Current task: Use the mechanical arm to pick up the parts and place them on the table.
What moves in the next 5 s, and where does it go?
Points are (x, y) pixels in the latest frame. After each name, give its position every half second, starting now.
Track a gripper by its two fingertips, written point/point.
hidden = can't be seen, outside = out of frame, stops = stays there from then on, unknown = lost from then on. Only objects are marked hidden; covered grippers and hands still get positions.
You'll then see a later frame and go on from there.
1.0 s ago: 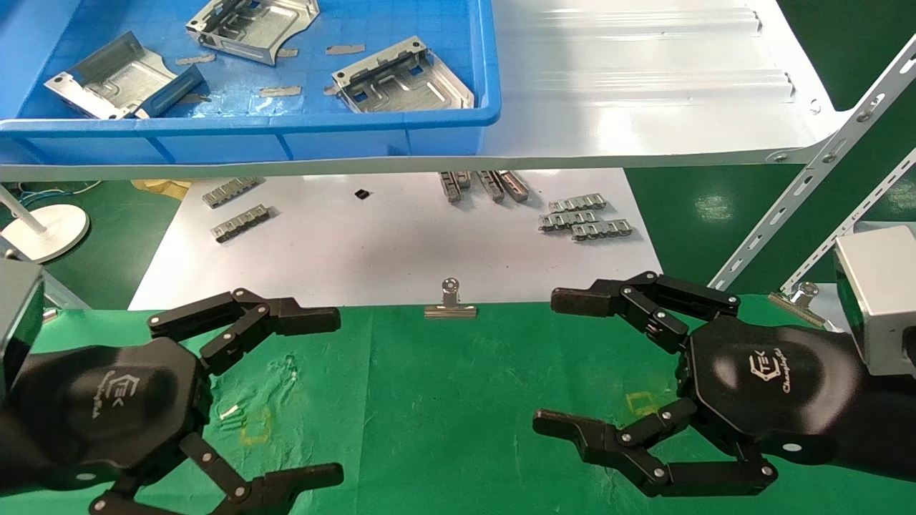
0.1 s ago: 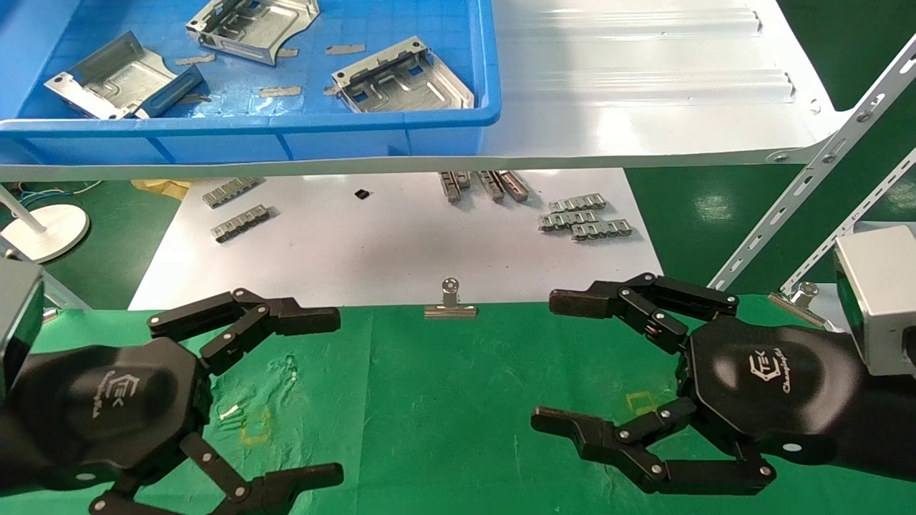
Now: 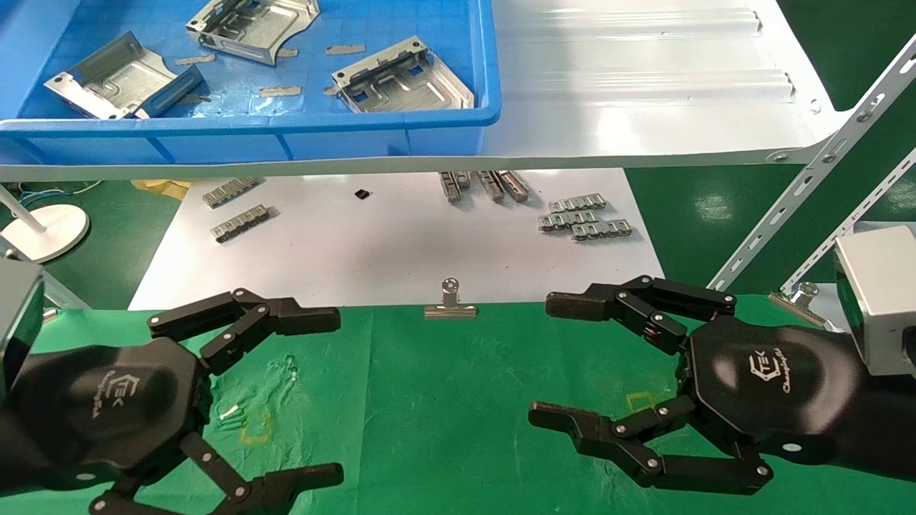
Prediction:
stamped silver metal bracket: (253, 23) (253, 23) (253, 23) (253, 23) (253, 23) (253, 23) (259, 12) (264, 2) (305, 20) (305, 144) (257, 365)
robot's left gripper: (335, 453)/(333, 328) (335, 453)/(333, 328) (330, 386)/(321, 273) (281, 25)/outside outside outside outside outside outside (281, 90)/(276, 78) (268, 309)/(268, 297)
robot's right gripper: (541, 414)/(551, 298) (529, 380)/(535, 321) (526, 356)/(528, 340) (527, 352)/(527, 345) (527, 352)/(527, 345) (527, 352)/(527, 345) (527, 354)/(528, 343) (528, 372)/(532, 327) (536, 404)/(546, 304) (548, 425)/(558, 292) (550, 429)/(560, 290)

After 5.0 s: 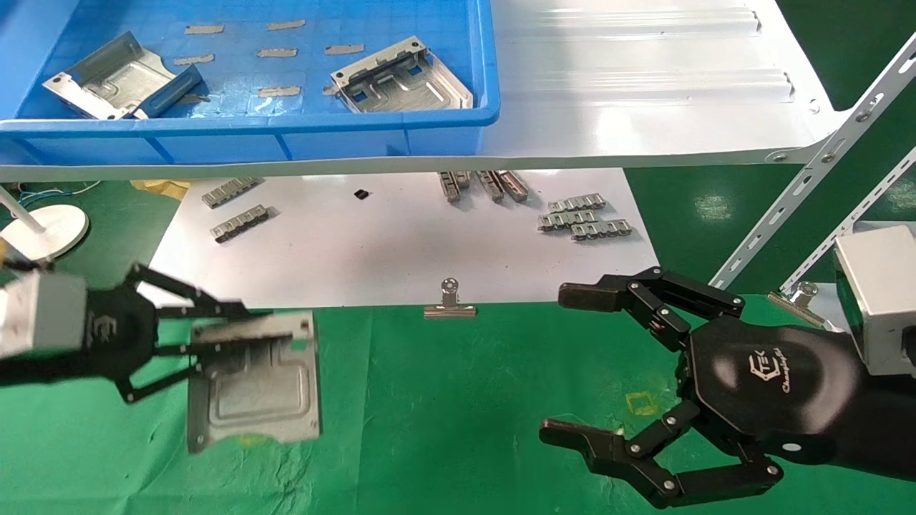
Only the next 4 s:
stamped silver metal bracket: (253, 379) (247, 421) (261, 412) stops
robot's left gripper: (267, 318)/(267, 307) (258, 371)/(259, 361) (257, 372)/(257, 357) (252, 349)/(247, 312) (256, 357)/(248, 298) (283, 354)/(270, 284) (306, 358)/(293, 280) (324, 388)/(314, 293) (335, 455)/(333, 330)

